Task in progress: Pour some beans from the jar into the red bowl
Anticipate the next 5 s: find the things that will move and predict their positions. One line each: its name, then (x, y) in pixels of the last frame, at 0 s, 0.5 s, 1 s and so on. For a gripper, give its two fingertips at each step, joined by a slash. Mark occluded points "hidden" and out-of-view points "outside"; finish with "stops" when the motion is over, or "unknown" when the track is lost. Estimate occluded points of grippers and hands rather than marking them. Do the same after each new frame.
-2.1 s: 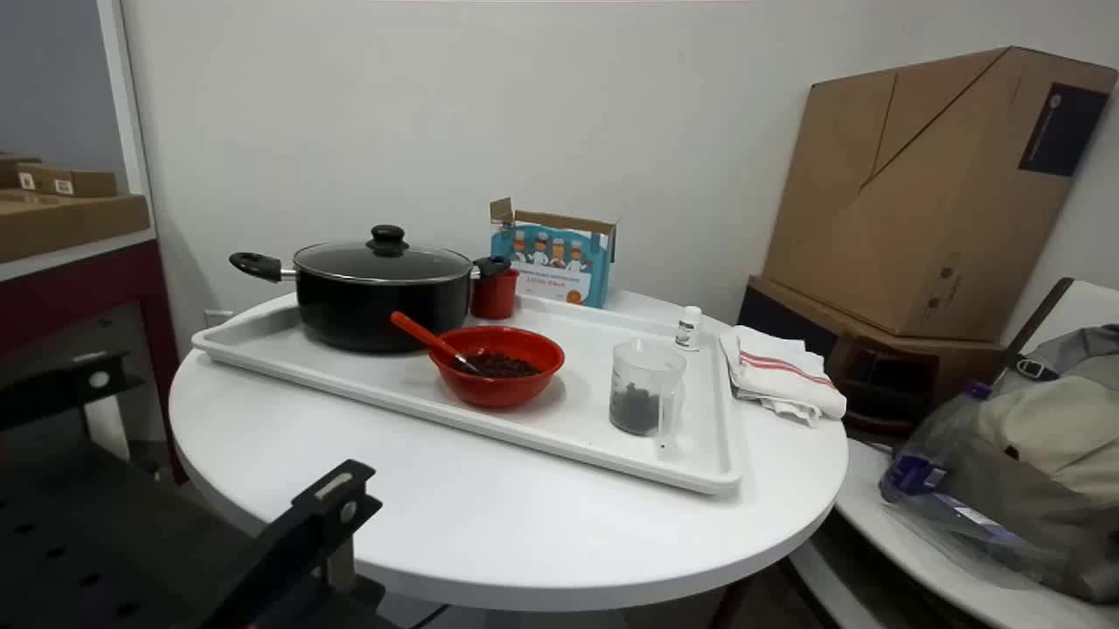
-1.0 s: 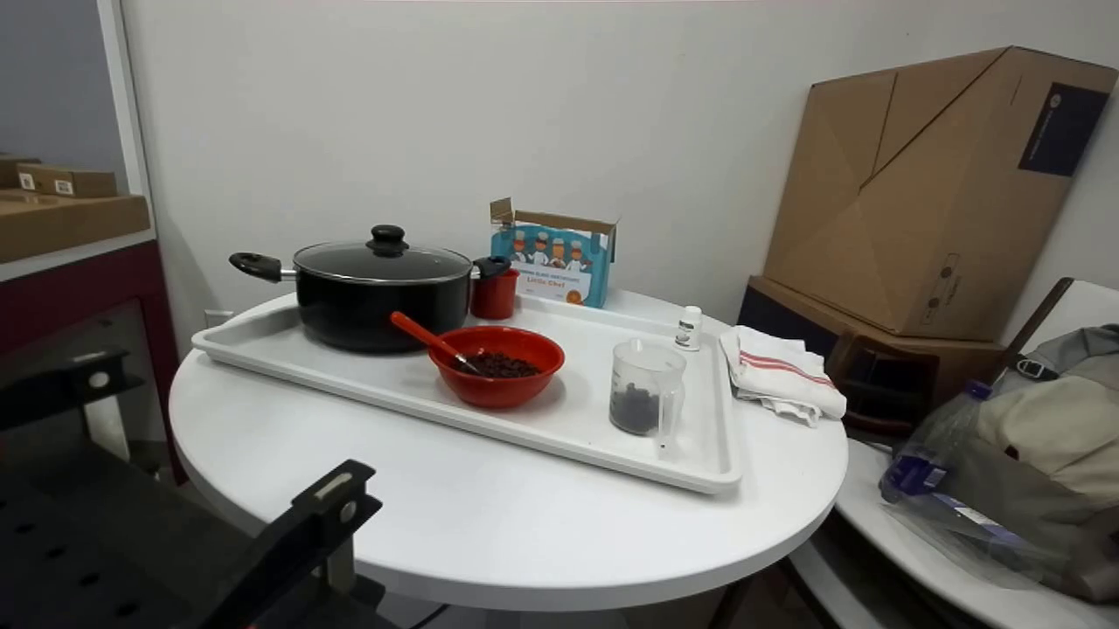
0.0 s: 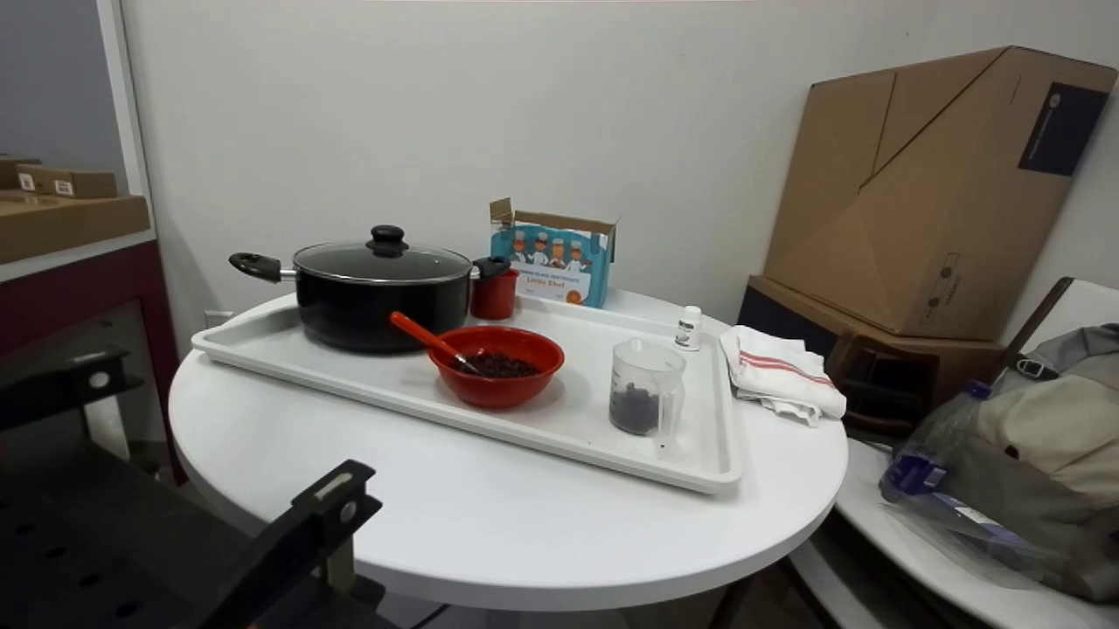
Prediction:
gripper: outside outside outside outside (926, 54)/(804, 45) (886, 199)/(785, 190) (793, 284)/(714, 272) (748, 335)/(670, 321) (764, 352)/(674, 343) (757, 359)/(664, 352) (776, 327)/(693, 350)

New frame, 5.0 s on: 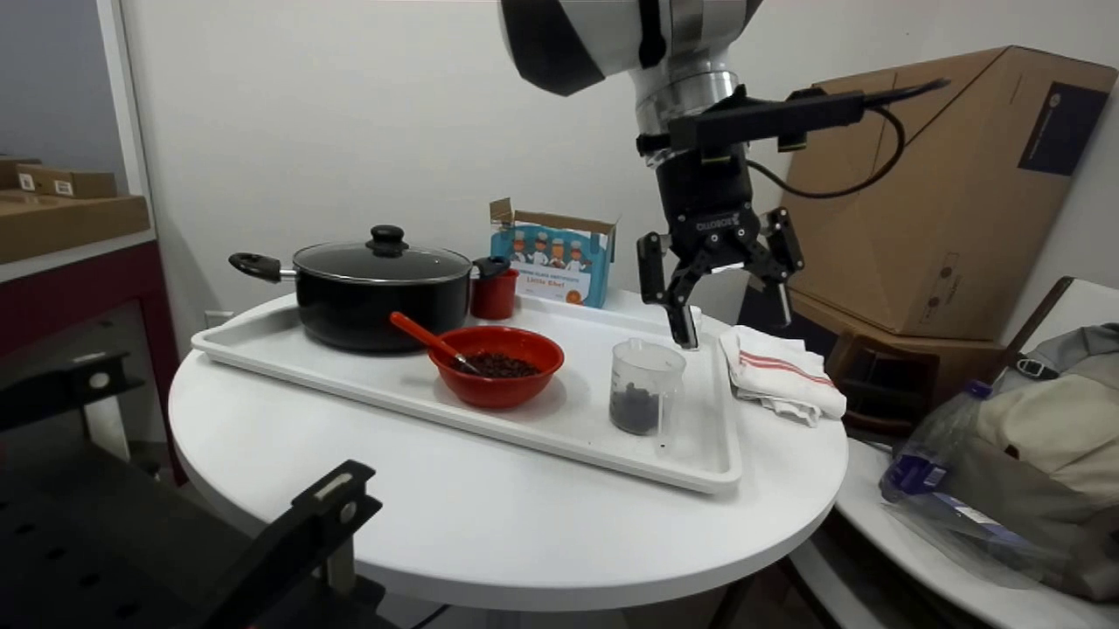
clear plastic measuring cup with beans: (645, 388) (645, 388) (645, 388) (645, 388) (645, 388) (645, 388) (646, 388) (648, 388) (650, 387) (655, 383) (660, 366)
gripper: (776, 327)/(693, 350) (777, 341)/(687, 369) (763, 410)/(675, 426) (737, 422)/(655, 432) (734, 418)/(655, 423) (715, 412)/(639, 413) (684, 413)/(612, 406) (689, 424)/(625, 415) (700, 424)/(675, 423) (702, 418)/(683, 418) (720, 395)/(702, 397)

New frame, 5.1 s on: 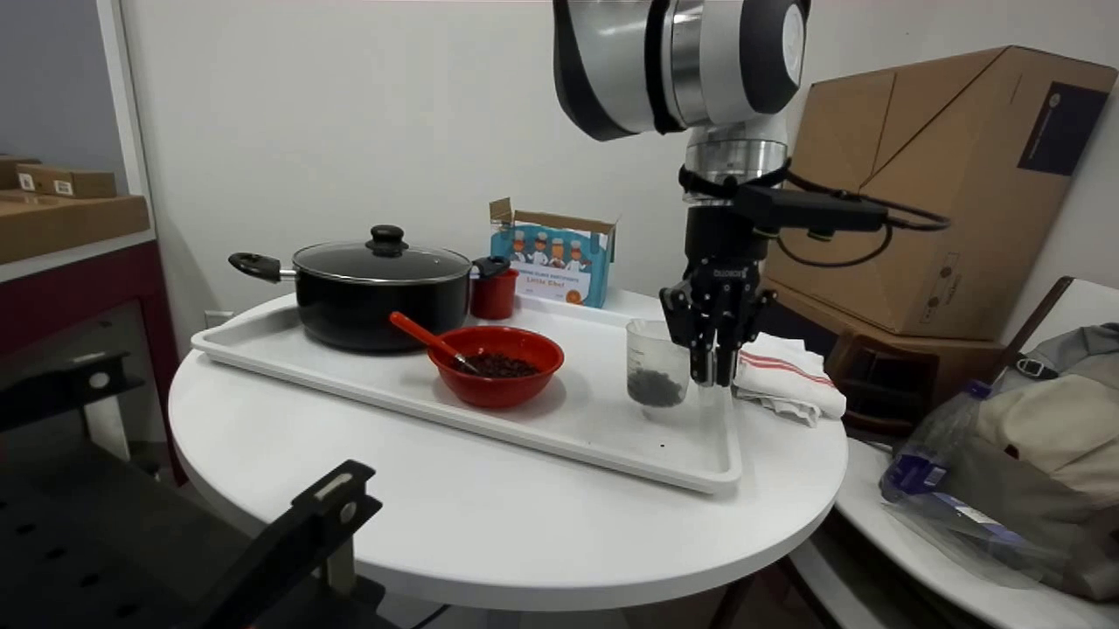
clear plastic measuring cup with beans: (661, 363) (634, 318) (604, 290) (583, 274) (566, 262) (549, 250) (551, 233) (560, 214) (565, 196) (565, 183) (572, 177)
gripper: (720, 387)/(703, 390) (695, 322)/(683, 327) (666, 282)/(659, 287) (649, 242)/(649, 247) (626, 226)/(630, 229) (581, 204)/(588, 206) (570, 171)/(578, 173) (568, 142)/(578, 143) (562, 116)/(572, 117) (557, 106)/(568, 106) (552, 94)/(563, 94)

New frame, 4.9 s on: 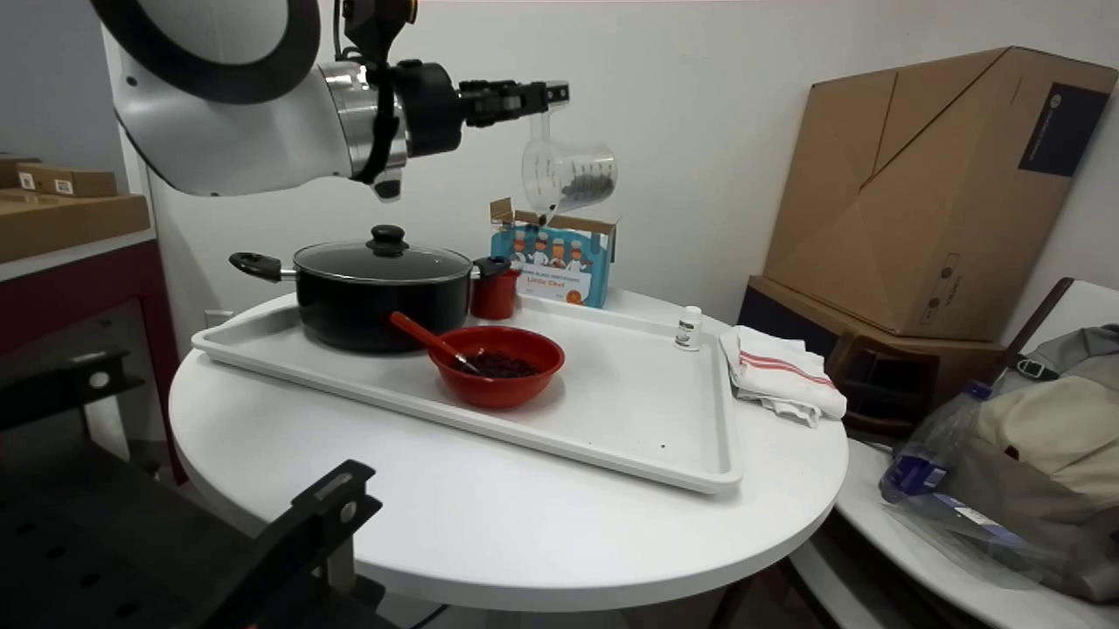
clear plastic measuring cup with beans: (568, 175) (594, 192) (621, 210) (646, 235) (665, 291) (685, 347) (691, 389) (659, 377) (637, 374) stops
gripper: (553, 94)/(564, 94) (548, 98)/(559, 98) (571, 107)/(581, 108) (664, 152)/(671, 156) (738, 208)/(739, 217) (794, 305)/(789, 318) (762, 382)/(750, 394) (707, 404)/(690, 410) (676, 412)/(658, 414) (704, 407)/(658, 405) (772, 348)/(693, 357)

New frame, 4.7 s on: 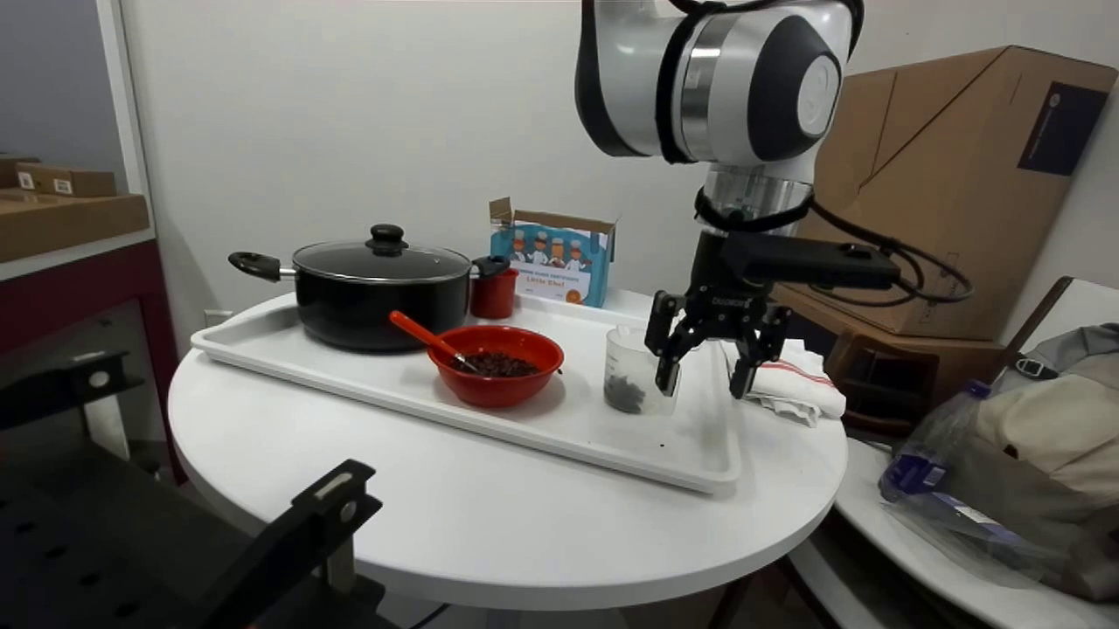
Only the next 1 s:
gripper: (734, 397)/(668, 397) (779, 289)/(694, 306) (696, 210)/(608, 226)

